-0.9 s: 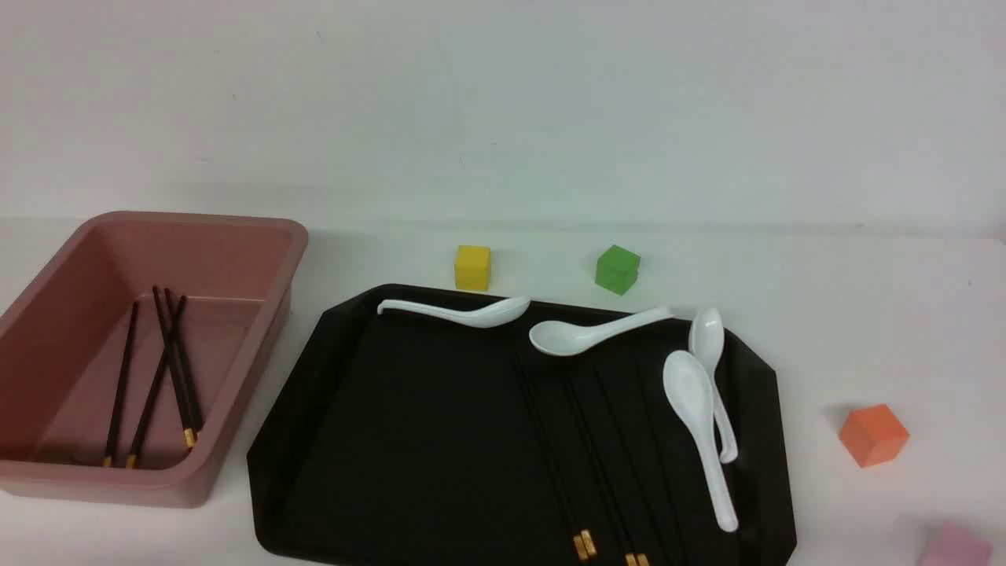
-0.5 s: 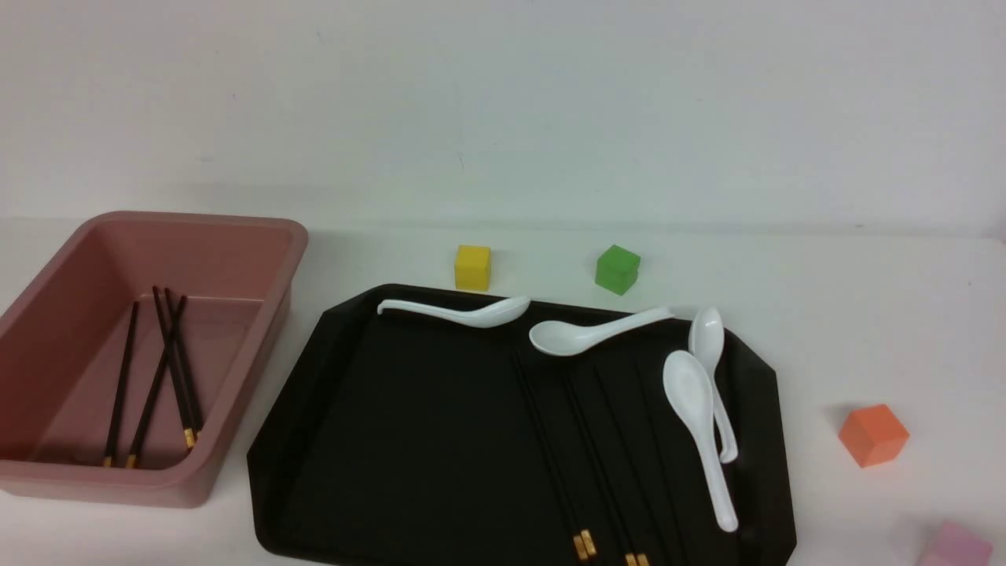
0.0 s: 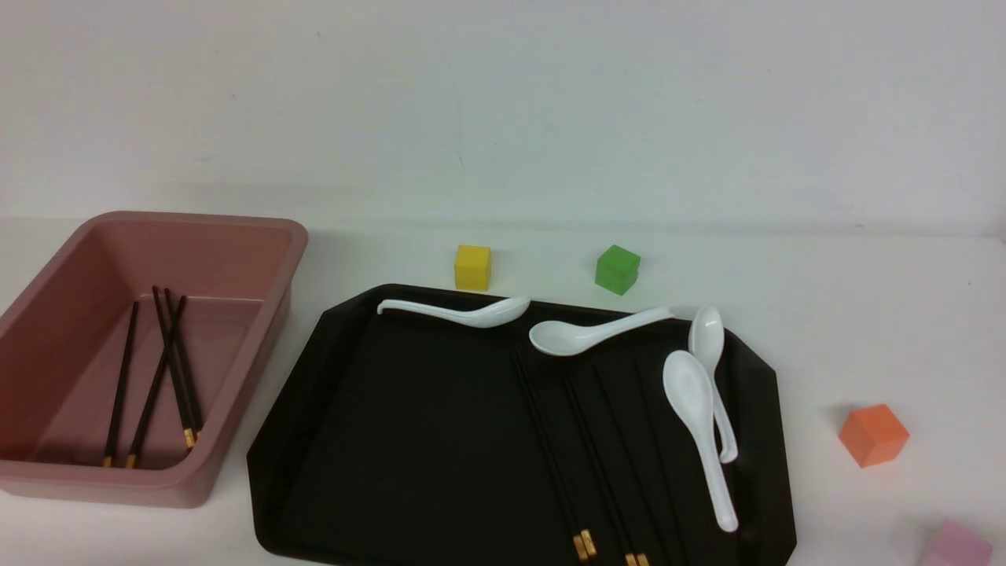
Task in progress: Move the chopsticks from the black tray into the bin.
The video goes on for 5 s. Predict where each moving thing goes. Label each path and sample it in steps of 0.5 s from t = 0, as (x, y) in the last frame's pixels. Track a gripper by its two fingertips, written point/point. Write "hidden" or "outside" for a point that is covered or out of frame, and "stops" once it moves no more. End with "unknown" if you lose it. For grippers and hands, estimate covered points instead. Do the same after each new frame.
pair of black chopsticks with gold bands: (552, 457) (552, 457) (552, 457) (552, 457) (552, 457) (552, 457) (552, 457) (552, 457) (545, 466) (485, 411) (239, 310)
robot's left gripper: outside outside outside (258, 494)/(258, 494) (476, 510)/(484, 507) (546, 498)/(591, 479) (538, 500)/(579, 481) (543, 492)/(584, 472) (537, 503)/(562, 491) (509, 469)/(525, 465) (220, 281)/(239, 278)

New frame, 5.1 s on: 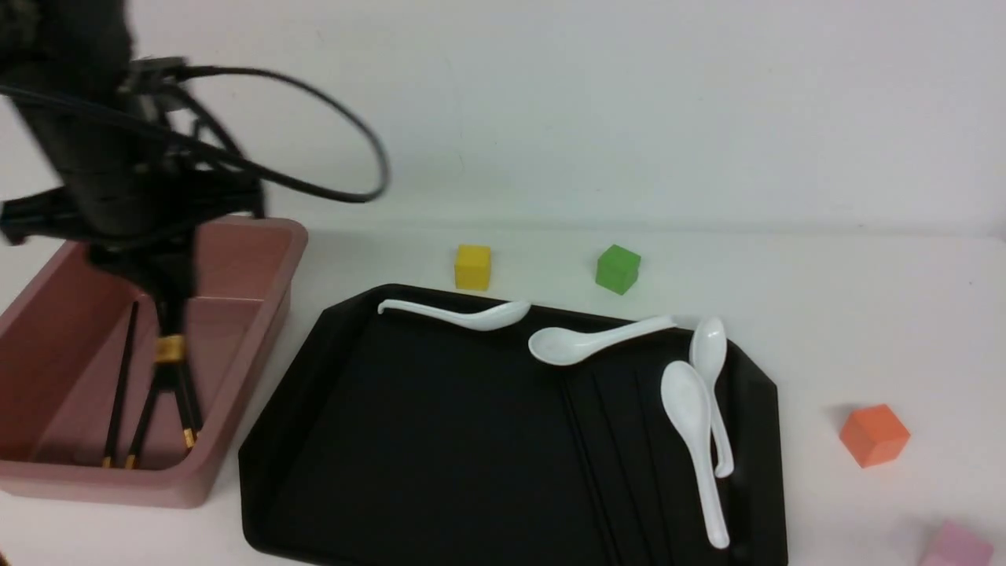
pair of black chopsticks with gold bands: (170, 289) (97, 330) (167, 382) stops
robot's left gripper: (162, 285)/(181, 282) (89, 334)/(107, 331) (72, 368)/(111, 362) (6, 328)/(6, 328) (29, 448)/(29, 448) (6, 475)/(6, 475) (7, 493)/(7, 493) outside outside outside outside

